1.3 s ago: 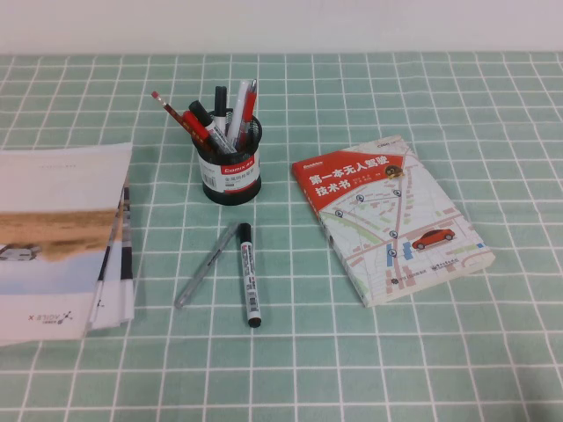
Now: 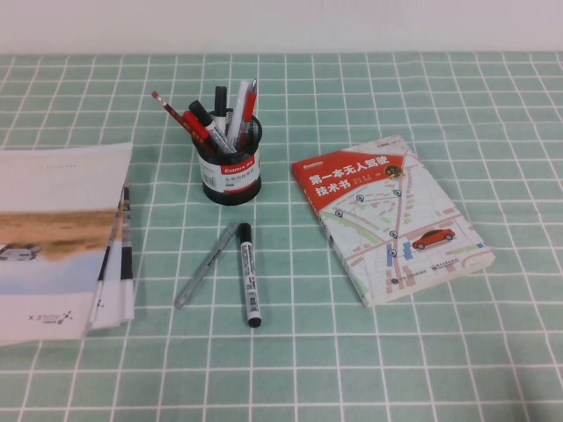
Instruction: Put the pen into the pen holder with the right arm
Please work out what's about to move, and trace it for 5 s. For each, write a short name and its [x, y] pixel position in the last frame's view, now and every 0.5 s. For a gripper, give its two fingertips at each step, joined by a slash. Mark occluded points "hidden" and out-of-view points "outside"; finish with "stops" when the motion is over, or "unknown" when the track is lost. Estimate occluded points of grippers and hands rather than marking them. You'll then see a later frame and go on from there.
white marker with black cap: [250, 275] [250, 275] [250, 275] [250, 275] [250, 275] [250, 275] [250, 275] [252, 270] [261, 246] [271, 222] [259, 162]
robot's right gripper: outside outside outside outside outside [471, 281]/[471, 281] [289, 257]/[290, 256] [239, 260]/[264, 255] [246, 268]/[264, 263] [274, 254]/[284, 251] [234, 102]/[244, 98]

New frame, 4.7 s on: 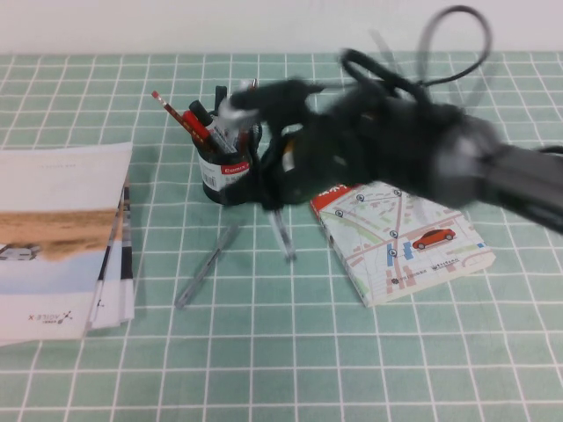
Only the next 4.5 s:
white marker with black cap: [274, 212] [248, 128] [234, 91] [237, 121] [242, 127] stops
robot's right gripper: [261, 191]/[271, 188] [231, 82]/[241, 79] [229, 93]/[238, 89] [225, 111]/[251, 101] [247, 127]/[261, 120] [363, 189]/[363, 189] [413, 249]/[413, 249] outside outside outside

